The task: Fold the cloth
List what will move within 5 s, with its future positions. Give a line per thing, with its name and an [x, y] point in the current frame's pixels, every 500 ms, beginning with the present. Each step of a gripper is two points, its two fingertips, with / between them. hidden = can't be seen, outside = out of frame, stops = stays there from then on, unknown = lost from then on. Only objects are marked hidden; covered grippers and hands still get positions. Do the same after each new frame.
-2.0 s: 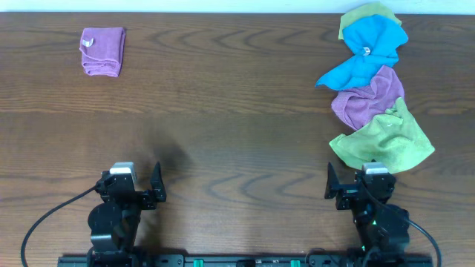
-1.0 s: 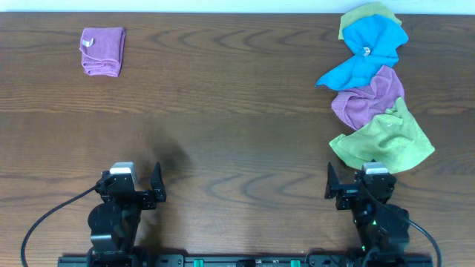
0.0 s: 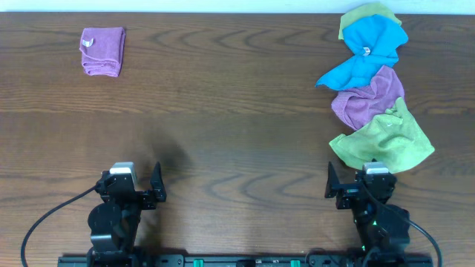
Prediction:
blue cloth: [367, 53] [367, 53] [367, 53] [367, 53] [367, 53] [367, 53] [367, 53] [366, 51] [359, 38] [335, 29] [279, 25]
robot's right gripper: [330, 163]/[371, 160] [349, 134]/[393, 137] [348, 56]/[391, 60] [341, 40]/[377, 44] [359, 43]/[390, 53] [358, 53]/[375, 60] [358, 52]/[379, 63] [361, 64]/[361, 64] [352, 41]/[352, 41] [340, 7]/[340, 7] outside

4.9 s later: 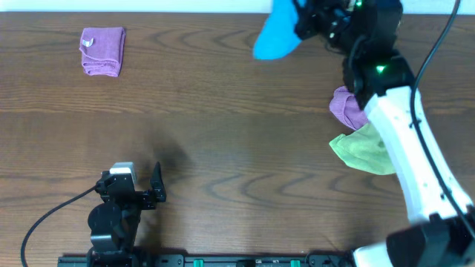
blue cloth: [286, 19] [251, 47] [223, 105] [212, 129] stops
robot's left gripper: [121, 166]/[158, 164] [121, 166]/[158, 164] [121, 166]/[158, 164] [121, 166]/[158, 164] [121, 166]/[158, 164] [149, 169]/[176, 167] [162, 169]/[183, 167] [156, 148]/[182, 142] [147, 107]/[179, 104] [180, 115]/[181, 115] [167, 121]/[167, 121]
robot's right gripper: outside [258, 40]/[296, 17] [263, 82]/[300, 68] [279, 114]/[279, 114] [286, 123]/[286, 123] [289, 124]/[289, 124] [287, 120]/[287, 120] [290, 107]/[290, 107] [299, 91]/[299, 91] [298, 92]/[298, 92] [280, 110]/[280, 110]

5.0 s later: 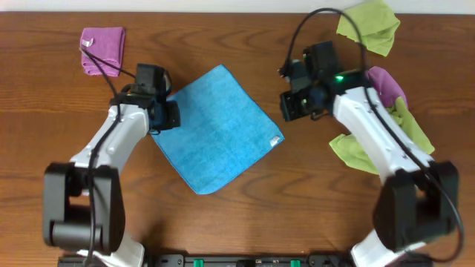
blue cloth: [212, 129] [212, 129] [212, 129] [211, 130] [203, 136] stops
robot's left gripper: [167, 121]/[167, 121] [161, 124]/[161, 124] [161, 118]/[162, 118] [161, 114]/[162, 114] [158, 100]/[159, 100] [160, 105]/[160, 105] [146, 135]/[147, 134] [155, 189]/[164, 184] [157, 192]/[167, 186] [160, 191]/[166, 186] [165, 188]/[166, 187]
robot's right gripper: [280, 110]/[280, 110] [265, 130]/[265, 130] [269, 135]/[269, 135] [270, 140]/[270, 140] [247, 175]/[247, 175] [251, 171]/[251, 171] [264, 145]/[267, 144] [272, 154]/[283, 152] [270, 157]/[280, 156] [270, 156]/[279, 155] [266, 172]/[277, 169]

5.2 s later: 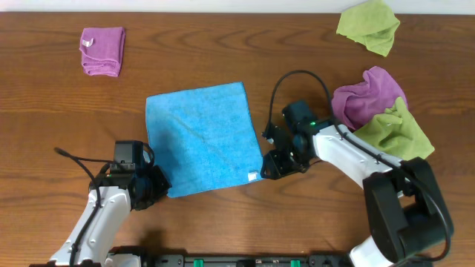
blue cloth: [204, 138] [204, 137] [204, 130] [200, 114] [199, 104] [199, 103] [198, 107] [198, 107] [198, 107] [203, 107] [217, 108]
robot's left gripper: [165, 188]/[166, 187] [167, 187]/[167, 187] [166, 155]/[167, 154] [158, 130]/[159, 130] [149, 92]/[149, 92] [154, 107]/[155, 106] [152, 112]/[153, 111] [150, 109]/[151, 108] [159, 105]/[160, 105] stops
robot's right gripper: [262, 176]/[273, 172] [258, 176]/[259, 176] [258, 159]/[258, 159] [238, 112]/[238, 112] [229, 81]/[229, 81] [236, 91]/[236, 91] [240, 102]/[241, 102] [244, 96]/[245, 96] [229, 87]/[229, 87] [239, 103]/[239, 103] [260, 111]/[260, 111]

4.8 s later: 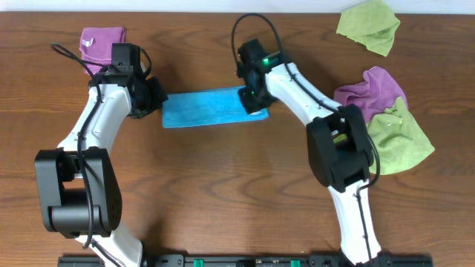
blue cloth: [215, 107] [221, 109] [221, 109] [221, 109] [221, 109] [221, 109] [242, 109] [249, 108] stops
robot's left gripper: [159, 102]/[159, 102] [173, 100]/[174, 99] [177, 108]/[178, 108] [180, 112]/[180, 112] [180, 112]/[180, 112] [181, 112]/[181, 112] [176, 98]/[176, 98] [157, 83]/[157, 82] [152, 84]/[152, 84] [139, 89]/[157, 82] [187, 103]/[206, 90]
robot's right gripper: [255, 107]/[255, 107] [261, 114]/[261, 114] [269, 91]/[281, 89] [274, 95]/[297, 96] [261, 110]/[281, 112] [256, 112]/[266, 114] [285, 109]/[285, 109] [265, 95]/[265, 95] [218, 124]/[238, 116] [239, 103]/[239, 103] [273, 80]/[273, 80]

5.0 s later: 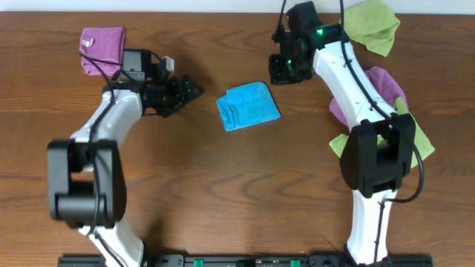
blue cloth: [248, 106] [248, 106] [243, 108] [232, 104] [187, 70] [101, 24] [98, 38] [102, 45] [97, 40] [96, 34] [99, 18]
robot's left gripper: [187, 103]/[206, 90] [210, 110]/[227, 95] [215, 114]/[233, 100] [221, 116]/[232, 108] [176, 56]/[176, 55] [89, 26]/[89, 25] [95, 44]/[95, 44] [95, 38]/[95, 37] [93, 42]/[93, 41] [91, 33]/[91, 32] [101, 25]/[101, 24]
robot's right gripper: [273, 80]/[273, 80] [278, 86]/[278, 86] [275, 96]/[275, 96] [255, 102]/[255, 102] [280, 99]/[280, 99] [276, 100]/[276, 100] [270, 101]/[270, 101] [270, 101]/[270, 101] [270, 101]/[270, 101] stops

